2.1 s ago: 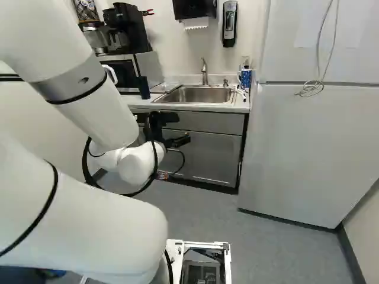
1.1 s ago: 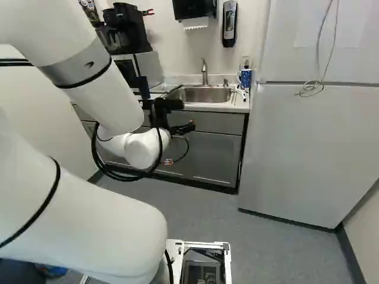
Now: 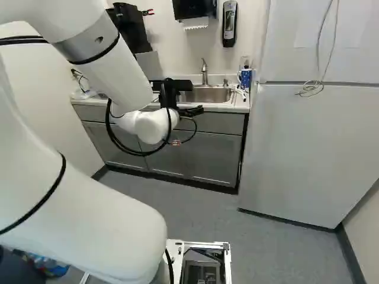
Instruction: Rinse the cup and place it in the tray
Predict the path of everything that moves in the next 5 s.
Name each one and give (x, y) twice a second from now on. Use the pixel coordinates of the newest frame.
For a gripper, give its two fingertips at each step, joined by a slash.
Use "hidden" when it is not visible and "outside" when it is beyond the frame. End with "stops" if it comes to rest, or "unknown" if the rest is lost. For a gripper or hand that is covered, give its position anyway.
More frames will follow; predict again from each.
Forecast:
black two-finger gripper: (177, 106)/(201, 109) (178, 102)/(203, 104) (178, 96)/(203, 98) (178, 90)/(203, 92) (178, 84)/(203, 85) (178, 79)/(203, 80) (178, 73)/(203, 74) (178, 69)/(203, 69) (178, 64)/(203, 65) stops

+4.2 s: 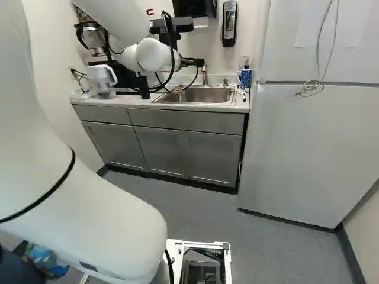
dark blue cup: (144, 88) (141, 89) (138, 90) (135, 92) (137, 93) (140, 94) (140, 95) (137, 97) (134, 99) (131, 102) (130, 103)
metal faucet handle: (204, 62) hidden hidden hidden (207, 63) (215, 63) (220, 64) stops

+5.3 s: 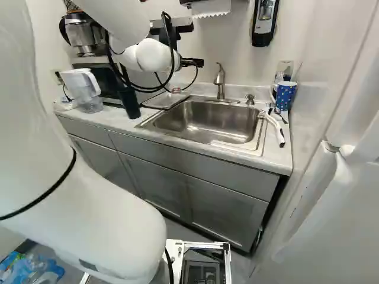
black two-finger gripper: (178, 62)/(203, 63) (181, 62)/(205, 62) (185, 62)/(208, 62) (190, 62)/(211, 63) (194, 63)/(214, 65) (198, 64)/(217, 66) (201, 64)/(220, 66) (203, 64)/(221, 65) (204, 62)/(222, 63) (205, 58)/(224, 59) (205, 57)/(223, 58)

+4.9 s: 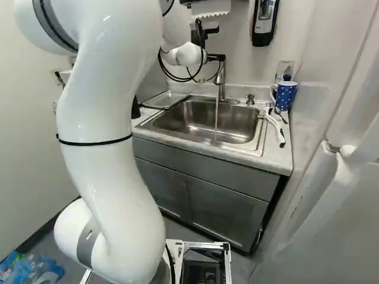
black two-finger gripper: (206, 57)/(224, 57) (200, 57)/(219, 58) (192, 61)/(211, 62) (186, 72)/(207, 74) (182, 82)/(205, 85) (185, 90)/(208, 93) (193, 92)/(216, 95) (198, 93)/(221, 96) (195, 93)/(218, 96) (186, 93)/(210, 96) (176, 93)/(199, 96)

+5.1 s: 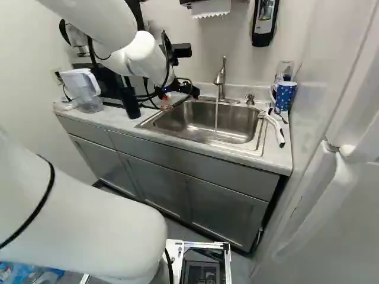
black two-finger gripper: (174, 93)/(197, 96) (164, 93)/(187, 96) (154, 93)/(176, 95) (145, 93)/(167, 95) (136, 93)/(157, 95) (130, 93)/(151, 95) (127, 93)/(148, 95) (125, 94)/(146, 96) (126, 96)/(146, 98) stops

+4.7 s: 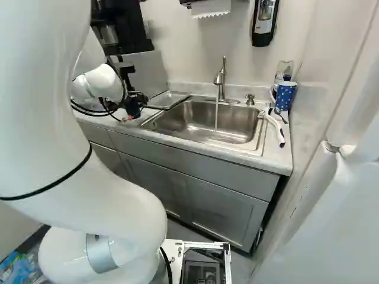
dark blue cup: (130, 103) (130, 103) (130, 103) (130, 103) (131, 102) (131, 101) (134, 95) (140, 90) (149, 87) (159, 86) (168, 85)
black two-finger gripper: (127, 99)/(146, 101) (127, 98)/(147, 100) (127, 97)/(147, 99) (127, 95)/(146, 97) (126, 96)/(142, 98) (126, 95)/(140, 97) (129, 88)/(143, 91) (135, 83)/(150, 85) (143, 80)/(158, 82) (152, 79)/(168, 81) (161, 79)/(177, 81)

